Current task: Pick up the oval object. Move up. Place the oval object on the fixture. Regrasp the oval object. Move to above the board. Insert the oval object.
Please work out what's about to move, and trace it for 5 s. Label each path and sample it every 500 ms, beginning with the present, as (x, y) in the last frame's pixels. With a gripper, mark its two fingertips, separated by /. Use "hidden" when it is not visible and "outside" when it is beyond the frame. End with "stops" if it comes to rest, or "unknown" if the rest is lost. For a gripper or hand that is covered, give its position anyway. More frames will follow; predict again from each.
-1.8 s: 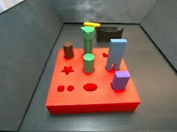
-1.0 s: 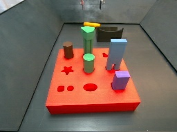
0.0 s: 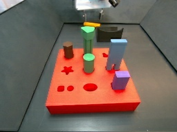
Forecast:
yellow oval peg: (92, 25) (92, 25) (92, 25) (92, 25) (92, 25) (91, 25) (90, 25) (90, 23) (90, 16) (91, 9) (91, 4)
gripper: (100, 20)/(87, 21) (99, 23)/(87, 25) (97, 24)/(87, 28) (97, 25)/(87, 28) (97, 26)/(87, 29) (94, 27)/(90, 28) (92, 27)/(88, 28) (93, 24)/(89, 26) (93, 18)/(89, 19) (94, 11)/(89, 12) (94, 2)/(89, 3)

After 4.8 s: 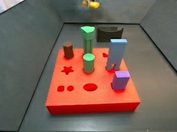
yellow oval peg: (91, 4) hidden hidden (103, 2) (107, 1) (111, 1) (111, 2) (111, 11) (110, 22) (109, 30) (109, 30)
gripper: (94, 6)/(89, 7) outside outside (107, 3)/(98, 3) (111, 3)/(102, 4) (117, 4)/(108, 4) (117, 3)/(108, 4) (116, 14)/(107, 14) (114, 27)/(107, 27) (119, 31)/(103, 31) (122, 19)/(105, 19)

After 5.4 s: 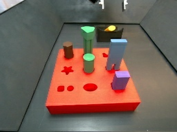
gripper: (124, 11)/(105, 11) (128, 1)/outside (127, 1)/outside (126, 1)/outside outside outside outside (121, 5)/(103, 4) (118, 18)/(101, 18) (117, 28)/(101, 28) (113, 26)/(106, 26)

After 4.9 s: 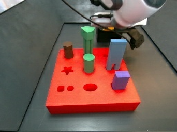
yellow oval peg: (109, 29) (110, 16) (110, 3) hidden hidden hidden hidden hidden hidden (95, 49) (93, 58)
gripper: (113, 28)/(106, 28) (114, 16)/(106, 16) (115, 2)/(106, 2) outside outside outside outside outside (106, 16)/(84, 14) (105, 54)/(87, 51) (104, 69)/(88, 66)

